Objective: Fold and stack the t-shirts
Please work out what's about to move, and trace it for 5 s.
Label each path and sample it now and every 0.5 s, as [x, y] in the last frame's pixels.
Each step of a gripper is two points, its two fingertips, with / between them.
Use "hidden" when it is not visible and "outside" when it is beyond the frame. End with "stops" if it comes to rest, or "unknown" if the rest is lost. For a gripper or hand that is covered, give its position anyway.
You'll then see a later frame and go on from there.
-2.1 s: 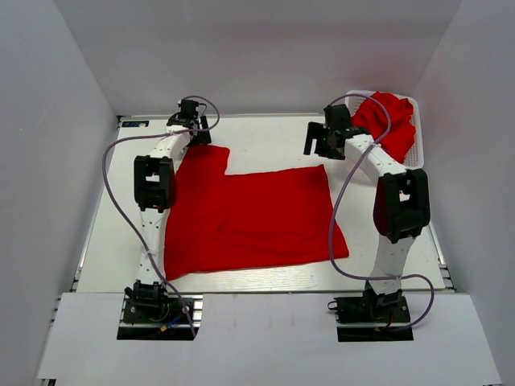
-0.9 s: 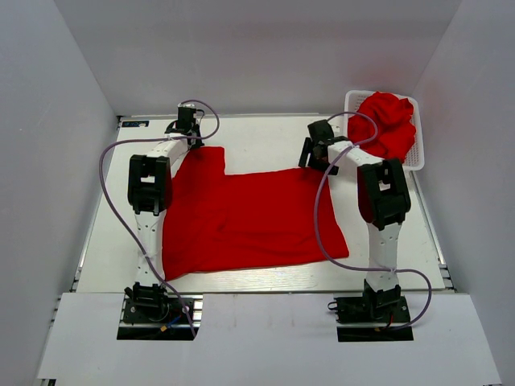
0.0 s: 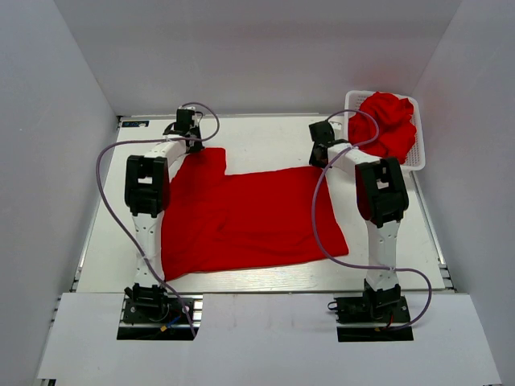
red t-shirt: [248, 216] [245, 220] [247, 226] [248, 231] [248, 235] [246, 235] [245, 234] [245, 226] [248, 209] [259, 206] [259, 206]
robot's left gripper: [198, 149]/[198, 149] [195, 169]/[195, 169] [193, 202]/[193, 202] [182, 222]/[182, 222] [175, 243]/[175, 243] [164, 258]/[189, 243] [175, 236]/[199, 224] [179, 228]/[201, 217] [236, 144]/[255, 143] [270, 139]/[287, 142] [221, 102]/[245, 100]
robot's right gripper: [319, 164]/[319, 164] [319, 175]/[319, 175] [322, 177]/[322, 177] [326, 178]/[326, 178] [330, 188]/[330, 188] [327, 208]/[351, 213] [303, 199]/[325, 199] [293, 208]/[313, 208] [264, 272]/[275, 258] [252, 268]/[260, 250] [263, 227]/[284, 219]

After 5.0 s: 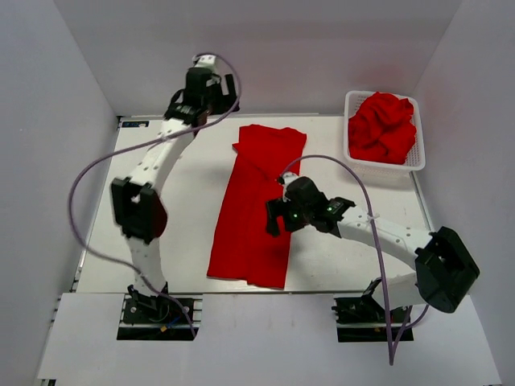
red t-shirt: [259, 206] [259, 206] [259, 206] [259, 206] [263, 194] [264, 183] [264, 177] stops
robot's left gripper: [214, 106]/[239, 103] [191, 251]/[215, 246] [208, 266]/[222, 263] [220, 272]/[220, 272] [228, 243]/[228, 243] [235, 204]/[235, 204] [237, 177]/[237, 177] [240, 169]/[240, 169] [216, 142]/[237, 136] [209, 188]/[232, 184] [212, 204]/[226, 202]
robot's right gripper: [266, 229]/[287, 222] [277, 267]/[298, 265] [268, 278]/[287, 277] [278, 283]/[278, 283] [272, 258]/[272, 258] [286, 221]/[286, 221] [288, 196]/[288, 196] [290, 190]/[290, 190] [288, 149]/[307, 154] [289, 192]/[309, 195] [278, 213]/[296, 216]

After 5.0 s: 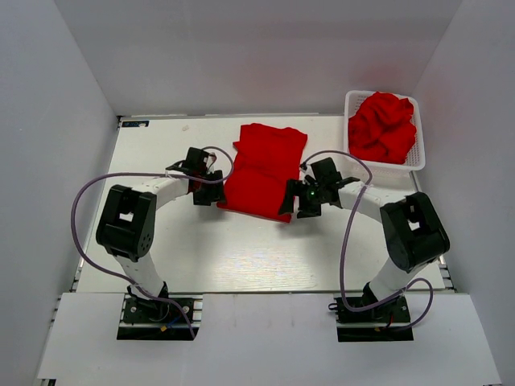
red t-shirt: [264, 173] [265, 173] [265, 182] [265, 191] [265, 190] [266, 185] [265, 179] [263, 175] [263, 175] [258, 173] [224, 166]
robot's left gripper: [212, 204]/[226, 202] [223, 205]/[224, 205] [224, 219]/[224, 219] [227, 214]/[227, 214] [225, 176]/[225, 176] [231, 157]/[231, 157] [235, 149]/[235, 149] [214, 141]/[235, 135] [224, 166]/[245, 167] [236, 169]/[236, 169] [200, 161]/[200, 161]
robot's right gripper: [279, 213]/[297, 215] [276, 215]/[289, 217] [291, 228]/[291, 228] [304, 233]/[304, 233] [304, 194]/[304, 194] [307, 176]/[307, 176] [306, 171]/[306, 171] [296, 148]/[314, 152] [301, 162]/[320, 166] [308, 166]/[328, 169] [314, 164]/[335, 168]

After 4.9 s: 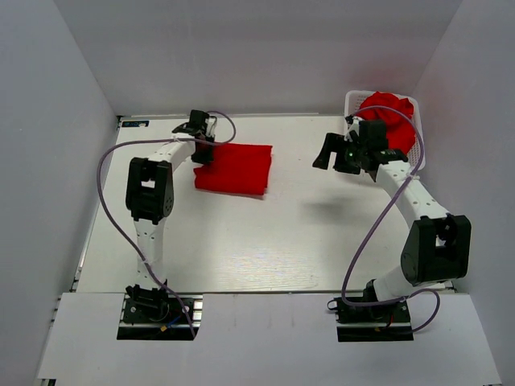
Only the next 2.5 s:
red t-shirt: [233, 169] [176, 150] [160, 146] [148, 142] stops
robot's left gripper: [208, 163]/[208, 163] [153, 139]/[153, 139] [134, 135]/[134, 135] [122, 131]/[124, 131] [123, 118]/[146, 115] [198, 181]/[224, 180]
robot's right gripper: [314, 164]/[335, 167] [317, 168]/[338, 172] [321, 169]/[343, 174] [326, 171]/[348, 176] [327, 168]/[349, 173] [324, 189]/[345, 195]

